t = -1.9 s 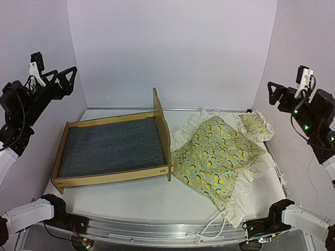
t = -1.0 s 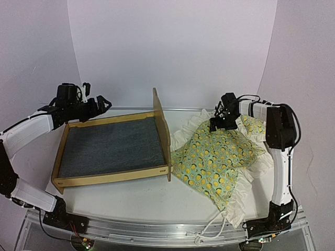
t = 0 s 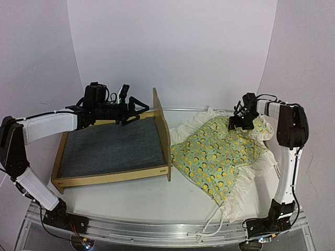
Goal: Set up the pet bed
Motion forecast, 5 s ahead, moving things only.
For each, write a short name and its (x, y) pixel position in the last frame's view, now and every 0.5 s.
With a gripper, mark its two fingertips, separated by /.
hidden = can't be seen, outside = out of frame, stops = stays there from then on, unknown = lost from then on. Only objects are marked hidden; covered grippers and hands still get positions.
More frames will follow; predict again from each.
wooden pet bed frame: (114, 147) (117, 146) (122, 145) (145, 144) (151, 142) stops
large lemon-print ruffled cushion: (222, 156) (224, 155) (227, 152) (250, 124) (253, 86) (223, 78) (181, 95) (172, 95) (174, 90) (164, 94) (137, 96)
robot's left gripper: (140, 117)/(149, 108) (160, 120)/(168, 112) (170, 116)/(179, 108) (196, 109)/(205, 100) (179, 109)/(190, 104) (149, 97)/(155, 93) (127, 114)/(130, 108) (149, 111)/(146, 104) (146, 127)/(143, 117) (134, 107)/(134, 107) (90, 85)/(90, 85)
robot's right gripper: (229, 129)/(242, 129) (227, 134)/(231, 134) (240, 111)/(240, 112) (270, 74)/(270, 74) (272, 20)/(272, 20) outside (171, 8)/(171, 8) (168, 17)/(168, 17) (171, 11)/(171, 12) (178, 16)/(178, 17) (192, 53)/(192, 53)

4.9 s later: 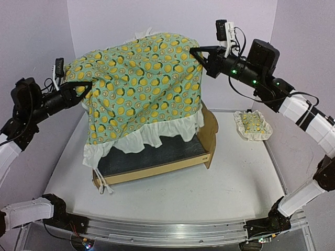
large lemon-print ruffled cushion: (137, 93) (138, 123) (140, 129) (143, 134) (145, 139) (145, 140) (145, 140) (145, 140) (145, 140) (141, 138) (139, 136)
robot's left gripper: (92, 84)/(92, 84) (79, 96)/(79, 96) (103, 121)/(104, 121) (105, 127)/(105, 127) (88, 127)/(105, 124) (100, 104)/(120, 100) (186, 144)/(201, 157) (190, 141)/(200, 149) (195, 148)/(202, 156) (184, 134)/(184, 135) (183, 117)/(183, 118)
robot's right gripper: (192, 50)/(192, 50) (205, 73)/(205, 73) (178, 98)/(178, 98) (176, 100)/(176, 100) (172, 106)/(187, 96) (204, 129)/(220, 121) (221, 152)/(237, 148) (211, 159)/(223, 155) (211, 158)/(222, 154) (206, 159)/(213, 155) (195, 146)/(200, 142)

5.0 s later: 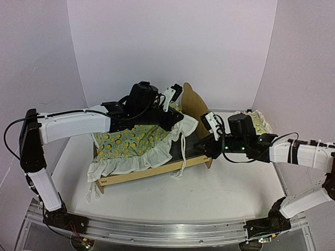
robot's left gripper: (183, 118)/(183, 118) (179, 114)/(179, 114) (178, 112)/(178, 112) (177, 112)/(177, 112) (177, 112)/(177, 112) (177, 111)/(177, 112) (175, 113)/(175, 113) (176, 116)/(177, 117) stops
robot's right gripper: (194, 146)/(199, 142) (184, 147)/(187, 144) (182, 142)/(185, 140) (180, 140)/(183, 138) (174, 146)/(178, 143) (173, 150)/(177, 147) (183, 139)/(183, 139) (193, 128)/(194, 127) (186, 130)/(186, 129) (186, 138)/(187, 138) (187, 147)/(187, 146)

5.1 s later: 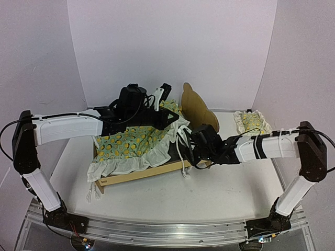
wooden pet bed frame: (153, 142) (153, 142) (153, 142) (151, 142) (148, 143) (147, 143) (146, 144) (143, 143) (138, 141) (134, 139) (132, 139)
large lemon-print ruffled cushion: (139, 135) (141, 138) (143, 139) (141, 140) (140, 141) (139, 141) (138, 142) (135, 142) (130, 140) (125, 140) (123, 140)
robot's left gripper: (178, 118)/(178, 118) (185, 132)/(185, 133) (192, 137)/(192, 137) (187, 146)/(191, 148) (186, 144)/(197, 155) (193, 156)/(198, 164) (196, 157)/(197, 159) (190, 155)/(192, 157) (187, 145)/(188, 147) (184, 140)/(185, 142) (181, 136)/(182, 138)
robot's right gripper: (187, 149)/(187, 149) (195, 152)/(207, 145) (206, 142)/(215, 139) (208, 138)/(210, 138) (208, 138)/(209, 138) (207, 138)/(209, 138) (211, 138)/(226, 135) (203, 169)/(213, 161) (182, 168)/(191, 160) (172, 160)/(182, 152) (175, 155)/(175, 155)

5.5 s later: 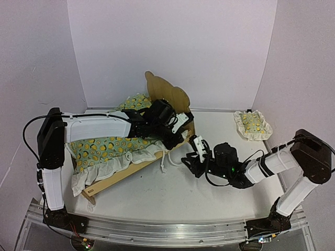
wooden pet bed frame: (130, 140) (130, 140) (129, 140) (130, 142) (131, 142) (131, 142) (131, 142) (131, 141) (132, 136) (134, 131) (135, 127)
large lemon-print ruffled cushion: (121, 140) (121, 140) (120, 140) (121, 143) (121, 144) (121, 143) (121, 143) (122, 143) (123, 136) (125, 130) (127, 125)
robot's left gripper: (181, 138)/(182, 140) (180, 138)/(182, 139) (180, 138)/(181, 140) (177, 147)/(178, 149) (169, 124)/(183, 134) (161, 156)/(171, 165) (171, 156)/(183, 164) (176, 159)/(176, 159) (173, 158)/(173, 158) (173, 163)/(173, 163) (173, 161)/(173, 161)
robot's right gripper: (182, 159)/(187, 155) (159, 169)/(169, 161) (172, 164)/(173, 164) (177, 162)/(178, 162) (173, 158)/(174, 158) (172, 158)/(173, 158) (172, 154)/(172, 154) (181, 145)/(189, 146) (186, 127)/(198, 123) (179, 107)/(181, 106) (188, 109)/(195, 108)

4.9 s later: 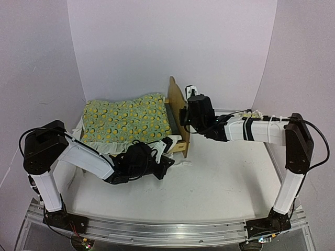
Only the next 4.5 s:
wooden pet bed frame: (135, 127) (137, 126) (139, 124) (141, 123) (141, 123) (142, 123) (142, 123) (142, 125) (142, 126) (142, 128)
large lemon-print ruffled cushion: (126, 125) (129, 124) (131, 122) (133, 121) (133, 121) (134, 121) (134, 121) (135, 122) (135, 123) (135, 125)
robot's left gripper: (173, 162)/(173, 162) (167, 157)/(167, 158) (158, 155)/(158, 155) (161, 158)/(161, 158) (189, 152)/(189, 152) (213, 149)/(213, 149) (215, 152)/(216, 152) (185, 173)/(185, 173) (182, 184)/(182, 184) (185, 184)/(185, 184)
robot's right gripper: (186, 109)/(188, 109) (190, 131)/(207, 120) (176, 172)/(186, 158) (179, 165)/(181, 162) (197, 158)/(197, 158) (207, 159)/(207, 159) (210, 158)/(210, 158) (200, 154)/(200, 154) (192, 148)/(192, 148) (182, 149)/(182, 149)

